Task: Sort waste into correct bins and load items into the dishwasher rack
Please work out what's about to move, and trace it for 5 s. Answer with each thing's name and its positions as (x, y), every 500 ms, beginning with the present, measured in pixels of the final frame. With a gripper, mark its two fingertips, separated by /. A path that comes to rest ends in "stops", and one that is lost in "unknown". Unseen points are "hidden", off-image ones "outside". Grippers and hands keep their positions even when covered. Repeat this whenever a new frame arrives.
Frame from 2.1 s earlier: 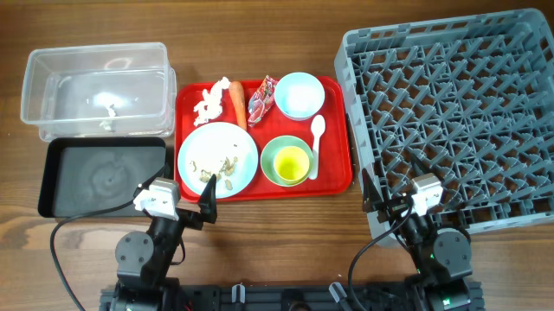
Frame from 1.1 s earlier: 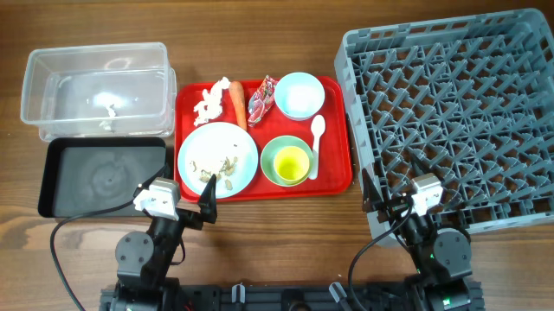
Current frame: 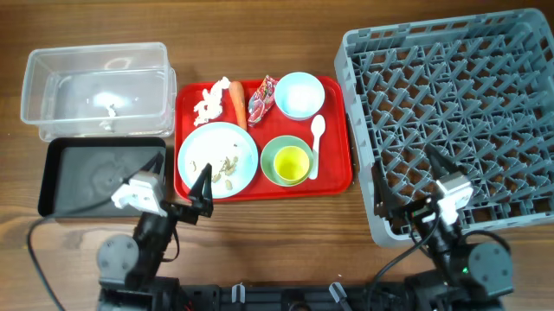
yellow cup: (292, 163) (292, 163) (292, 163) (290, 159) (287, 153) (279, 89) (297, 87) (299, 96) (383, 134) (410, 174) (403, 188)
robot's left gripper: (161, 154)/(207, 164) (166, 103)/(213, 100) (236, 121)/(268, 119) (264, 150)/(289, 153) (274, 155)/(274, 155) (260, 87)/(260, 87) (283, 92)/(283, 92) (286, 93)/(292, 85) (244, 76)/(257, 59) (240, 75)/(255, 59) (232, 82)/(252, 64)
robot's right gripper: (374, 166)/(425, 146) (357, 124)/(405, 108) (360, 111)/(405, 113) (392, 104)/(436, 116) (392, 107)/(436, 118) (344, 102)/(370, 94) (296, 111)/(309, 82) (297, 113)/(307, 95) (399, 131)/(425, 138) (402, 173)/(430, 183) (366, 126)/(403, 137)

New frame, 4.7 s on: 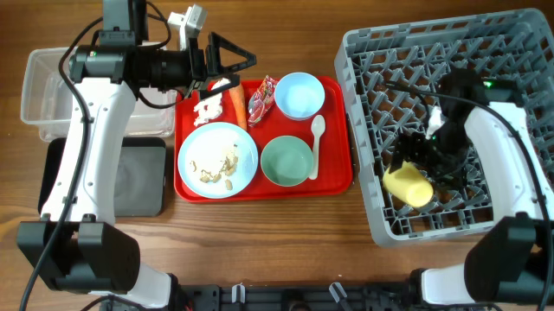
light blue bowl: (299, 96) (299, 96) (299, 96) (297, 99) (315, 69) (401, 68) (486, 76) (474, 77) (455, 67) (452, 62) (452, 63)
robot's left gripper: (239, 78)/(255, 60) (209, 88)/(238, 70) (82, 122)/(118, 83) (77, 123)/(113, 84) stops
robot's right gripper: (392, 173)/(433, 188) (338, 100)/(371, 101) (309, 90)/(335, 92) (313, 104)/(326, 106) (331, 73)/(332, 73) (454, 73)/(454, 74) (503, 80)/(504, 80) (490, 77)/(490, 77) (470, 62)/(470, 62) stops

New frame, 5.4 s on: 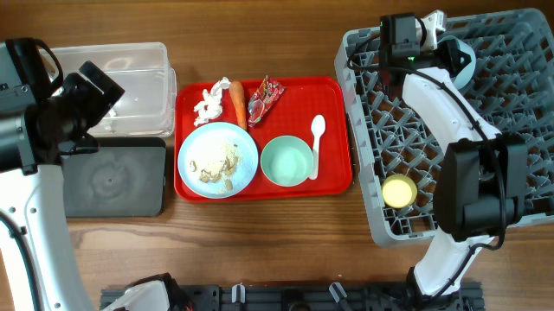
light blue bowl: (453, 63) (457, 69) (460, 68) (470, 69) (473, 72) (446, 84) (422, 99) stops
green bowl: (287, 161) (287, 161) (287, 161) (287, 161) (287, 161) (287, 161) (287, 161) (287, 161) (287, 159) hidden (551, 99)
robot's right gripper: (469, 59)/(470, 59) (472, 63)/(472, 63) (478, 66)/(478, 66) (490, 61)/(491, 61) (482, 67)/(483, 66) (434, 73)/(448, 66) (362, 89)/(393, 73) (293, 154)/(317, 153) (308, 171)/(309, 171) (438, 73)/(439, 73) outside

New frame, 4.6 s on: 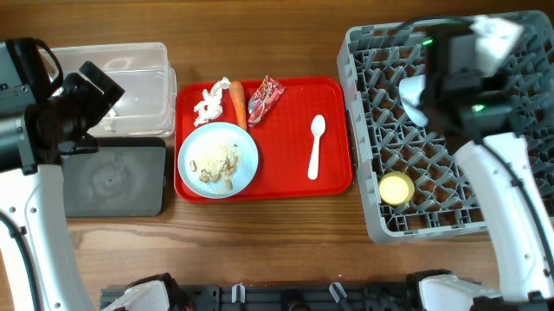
green bowl: hidden (551, 99) (521, 86) (503, 79) hidden (466, 95) stops
white plastic spoon: (316, 145) (316, 145) (316, 145) (316, 145) (316, 145) (314, 145) (311, 147) (323, 131) (348, 107) (368, 114) hidden
robot's right gripper: (491, 66)/(492, 66) outside (533, 76)/(533, 76) (490, 89)/(516, 85) (395, 85)/(425, 80) (295, 136)/(320, 140) (304, 149)/(318, 154) (310, 144)/(312, 144) (380, 84)/(383, 84) (370, 100)/(386, 97) (358, 87)/(379, 84)

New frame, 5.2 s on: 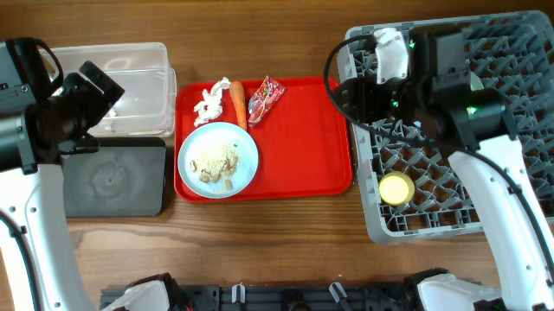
orange carrot: (238, 105) (238, 105) (238, 105) (238, 105) (238, 105) (238, 105) (238, 105) (238, 105) (239, 105) (235, 105) (222, 103)
robot's left gripper: (76, 124)/(113, 84) (76, 124)/(113, 84) (76, 124)/(113, 84) (76, 124)/(112, 84) (76, 124)/(112, 84) (76, 124)/(112, 84) (133, 93)/(169, 63) (223, 101)/(255, 93) (242, 104)/(264, 100) (230, 105)/(248, 100) (229, 104)/(238, 102)
robot's right gripper: (331, 95)/(363, 86) (346, 106)/(389, 106) (419, 118)/(485, 100) (383, 155)/(431, 145) (378, 165)/(424, 154) stops

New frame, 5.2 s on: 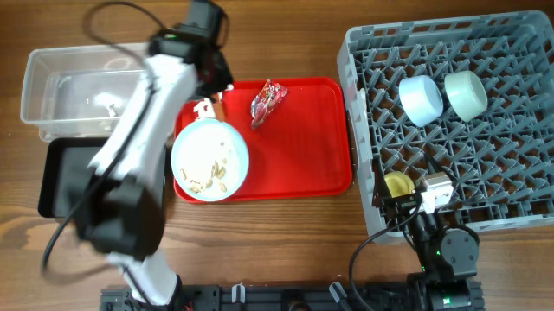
orange carrot: (216, 102) (175, 117) (128, 174) (128, 194) (130, 194) (130, 194) (130, 194) (130, 194) (130, 194) hidden hidden
red candy wrapper: (267, 102) (267, 102) (267, 102) (267, 102) hidden hidden hidden (118, 98) stops
robot's left gripper: (206, 89)/(216, 86) (161, 107)/(166, 103) (111, 174)/(118, 165) (129, 152)/(151, 126) (256, 96)/(288, 100) (260, 111)/(275, 113) (241, 93)/(241, 93) (123, 87)/(139, 69) (196, 72)/(226, 64) (203, 103)/(225, 100) (199, 62)/(200, 61)

